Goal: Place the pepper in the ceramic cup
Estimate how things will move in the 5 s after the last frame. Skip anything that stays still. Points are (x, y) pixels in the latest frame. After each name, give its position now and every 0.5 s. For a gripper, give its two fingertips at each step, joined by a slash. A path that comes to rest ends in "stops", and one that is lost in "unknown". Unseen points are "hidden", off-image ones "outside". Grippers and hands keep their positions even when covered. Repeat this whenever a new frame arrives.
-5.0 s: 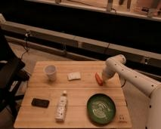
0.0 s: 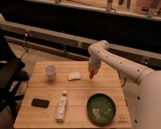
red pepper: (92, 73) (90, 72) (87, 72) (85, 71) (82, 70) (80, 69) (78, 68) (75, 67) (73, 67) (70, 66) (68, 65)
robot's right gripper: (91, 73)/(91, 73) (89, 71)/(88, 71) (85, 70)/(84, 70) (84, 69)/(83, 69) (81, 69)/(80, 68) (78, 68)/(77, 68) (76, 67)/(75, 67) (74, 67)/(73, 67) (71, 66)/(70, 66) (70, 66)/(69, 66) (69, 65)/(68, 65)

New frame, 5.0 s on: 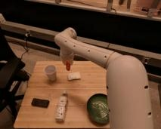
red pepper: (68, 65) (67, 64) (66, 63) (64, 63) (63, 62) (62, 61) (61, 60) (60, 59) (59, 58) (58, 58) (56, 57)
robot's right gripper: (69, 65)/(68, 65) (67, 64)/(66, 64) (66, 63)/(65, 63) (65, 62)/(64, 62) (63, 60)/(62, 60) (62, 59)/(61, 59) (61, 58)/(60, 58) (60, 57)/(59, 57) (59, 57)/(58, 57) (58, 57)/(57, 58) (57, 58)/(56, 58)

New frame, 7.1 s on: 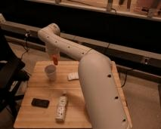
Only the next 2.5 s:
red pepper: (55, 59) (55, 60) (55, 60) (53, 63) (51, 66) (50, 68)
robot's right gripper: (56, 60)/(55, 61) (56, 61)/(55, 61) (56, 61)/(55, 61) (52, 63)/(51, 63) (52, 66)/(48, 66) (56, 66)/(42, 69)

